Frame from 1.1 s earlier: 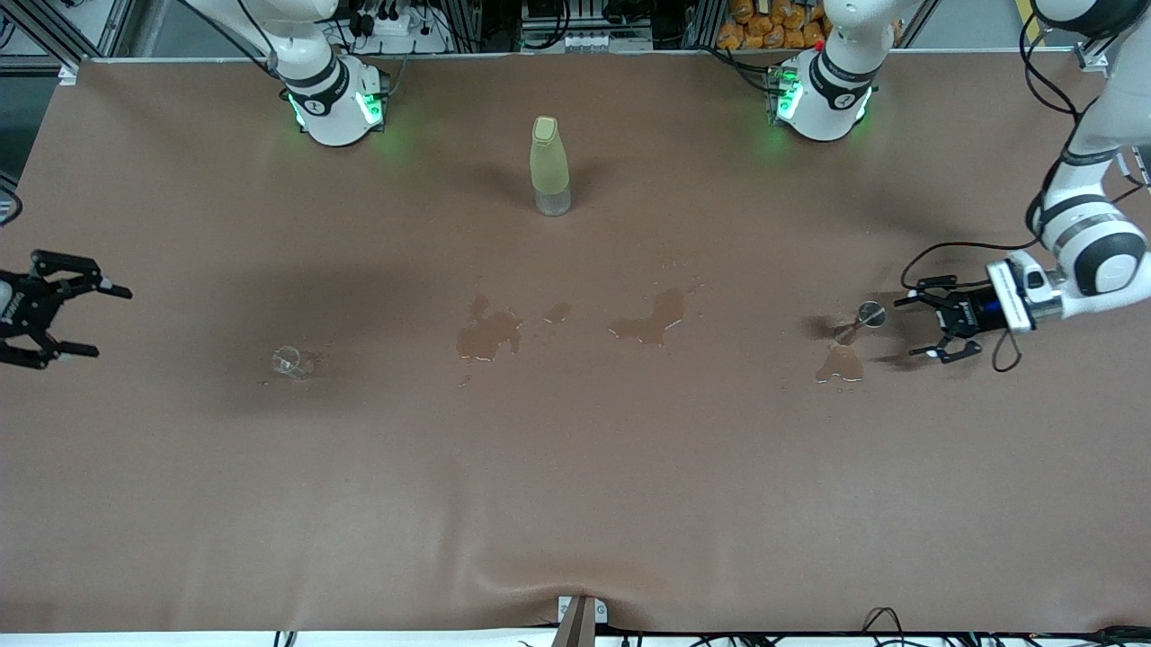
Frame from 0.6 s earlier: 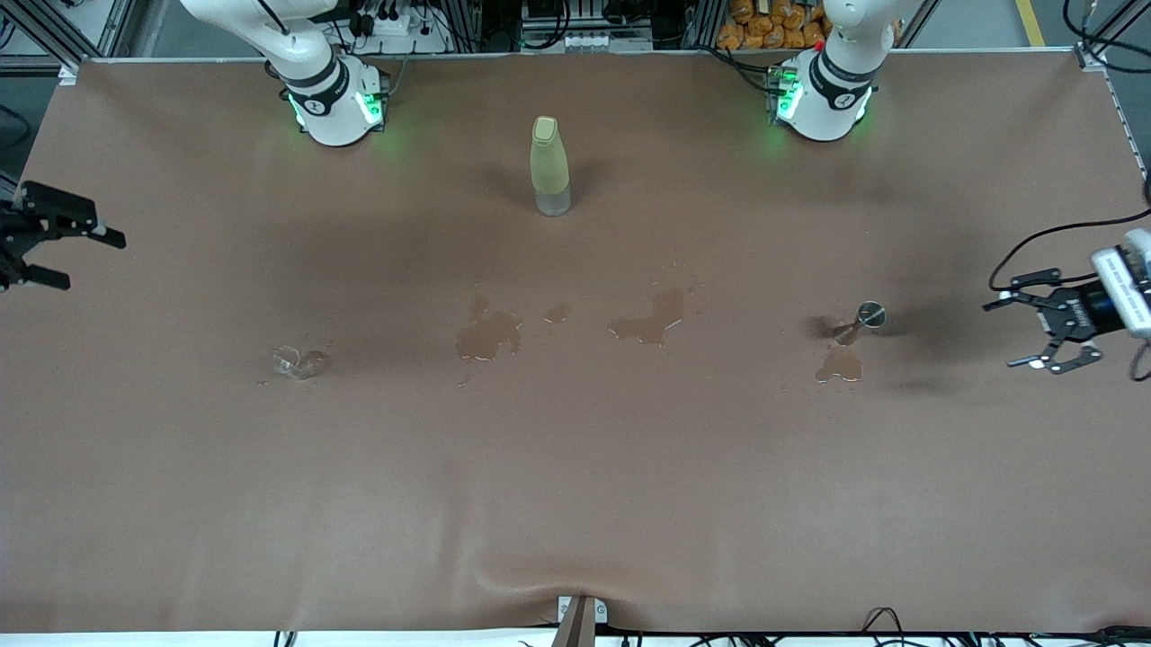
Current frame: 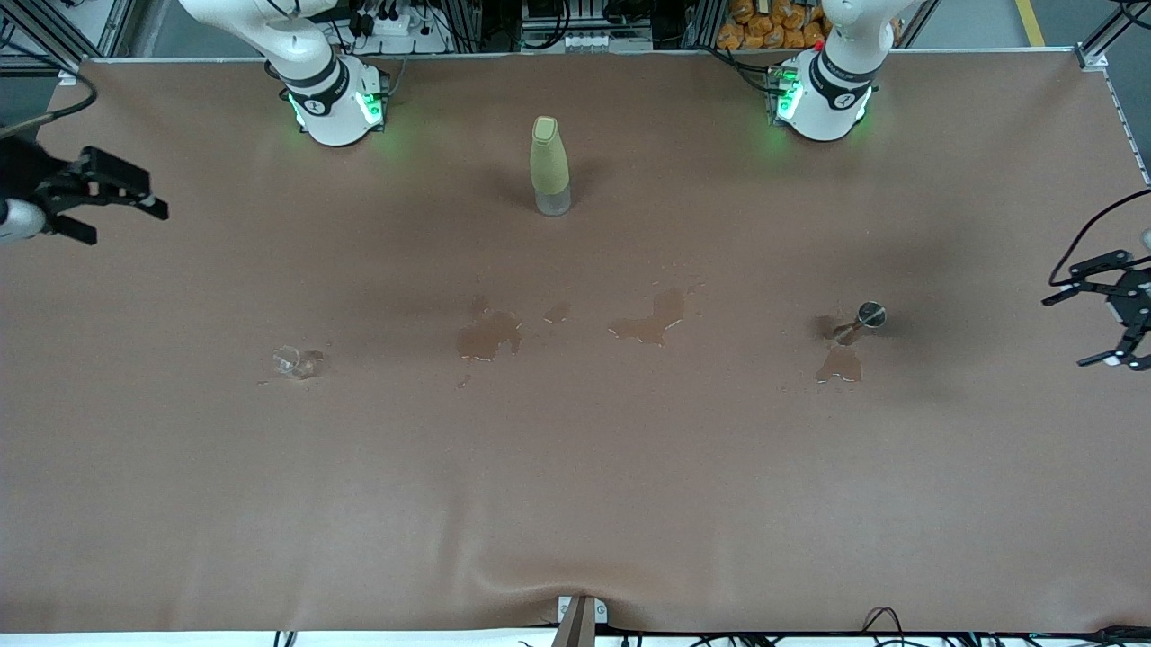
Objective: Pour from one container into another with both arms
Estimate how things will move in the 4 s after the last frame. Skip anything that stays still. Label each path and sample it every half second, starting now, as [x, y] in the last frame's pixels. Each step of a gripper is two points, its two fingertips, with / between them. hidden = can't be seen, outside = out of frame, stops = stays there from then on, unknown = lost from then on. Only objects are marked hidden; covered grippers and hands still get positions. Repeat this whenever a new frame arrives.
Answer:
robot's left gripper: [1049, 307]/[1085, 363] [1101, 309]/outside [1082, 328]/outside [1041, 338]/[1113, 348] [989, 337]/[1060, 338] [983, 337]/[1053, 332] [997, 341]/[1067, 332] [1011, 338]/[1080, 328] [1002, 337]/[1071, 325]
robot's right gripper: [102, 234]/[168, 211] [79, 217]/[152, 201] [31, 222]/[114, 213] [42, 232]/[121, 227] [38, 241]/[117, 238] [40, 241]/[119, 237] [48, 242]/[127, 237] [68, 243]/[144, 236] [67, 243]/[143, 236]

